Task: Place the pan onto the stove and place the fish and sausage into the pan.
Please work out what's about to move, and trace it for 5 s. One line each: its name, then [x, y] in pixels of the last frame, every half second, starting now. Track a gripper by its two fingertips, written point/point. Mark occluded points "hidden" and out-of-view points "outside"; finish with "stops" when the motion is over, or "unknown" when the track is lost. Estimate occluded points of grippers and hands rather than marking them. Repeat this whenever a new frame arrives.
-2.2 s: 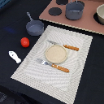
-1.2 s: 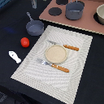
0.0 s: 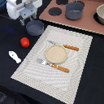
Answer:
small gray pan: [35, 27] [35, 27] [35, 27] [35, 27] [35, 27] [35, 27] [36, 28] [36, 20] [37, 11] [44, 4] [53, 3]
gripper: [24, 21]/[34, 16] [23, 27]/[34, 21] [23, 30]/[34, 26] [22, 32]/[33, 27] [22, 32]/[33, 28] [25, 31]/[30, 29] [28, 31]/[28, 31] [27, 25]/[27, 25] [26, 12]/[26, 12] [35, 6]/[35, 6] [45, 4]/[46, 4]

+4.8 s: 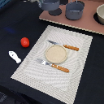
small gray pan: [50, 3] [58, 2] [55, 1] [56, 2] [56, 4] [56, 7] [56, 8] stops
gripper: [41, 4]/[41, 4] [50, 4]/[50, 4] [48, 3]/[48, 3] [49, 3]/[50, 3] [50, 6]/[50, 6] [49, 9]/[50, 9] [51, 10]/[51, 10] [50, 9]/[53, 7] [46, 3]/outside [38, 2]/outside [29, 11]/[43, 6]

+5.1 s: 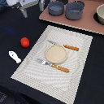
white toy fish: [15, 57] [15, 57] [15, 57] [15, 57] [15, 57] [15, 57] [15, 57] [15, 57] [15, 57] [17, 53] [19, 46]
gripper: [27, 13]/[41, 7] [17, 23]/[31, 16] [8, 36]/[22, 27] [5, 45]/[19, 36] [4, 52]/[17, 43] [5, 55]/[18, 46] [8, 57]/[20, 48] [8, 59]/[20, 51] [10, 59]/[19, 51] [13, 57]/[17, 54] [14, 50]/[18, 47]

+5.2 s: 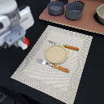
white toy fish: [20, 43] [31, 23] [41, 9] [47, 3] [51, 1] [53, 1] [55, 4] [55, 7] [55, 8] stops
gripper: [17, 43]/[21, 40] [28, 22]/[32, 19] [39, 7]/[42, 5] [47, 3]/[49, 0] [51, 1]/outside [53, 1]/outside [55, 3]/[57, 1] [55, 5]/[60, 0] [54, 3]/outside [50, 3]/outside [44, 12]/[55, 6]

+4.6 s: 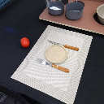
red toy sausage: [25, 42] [25, 42] [25, 42] [25, 42] [25, 42] [25, 42] [25, 42] [25, 42] [26, 43] [28, 41] [32, 26]
gripper: [49, 4]/outside [42, 14]/[54, 9] [34, 23]/[48, 18] [25, 32]/[40, 28] [23, 36]/[38, 33] [22, 40]/[37, 38] [19, 43]/[33, 40] [18, 43]/[32, 41] [22, 43]/[30, 42] [24, 42]/[32, 41] [28, 25]/[37, 23]

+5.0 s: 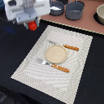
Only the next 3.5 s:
red toy sausage: [32, 26] [43, 6] [49, 2] [56, 0] [58, 2] [59, 4] [59, 6] [59, 6]
gripper: [28, 25]/[37, 23] [38, 7]/[46, 4] [46, 3]/outside outside [58, 1]/outside [59, 5]/[63, 2] [59, 1]/outside outside

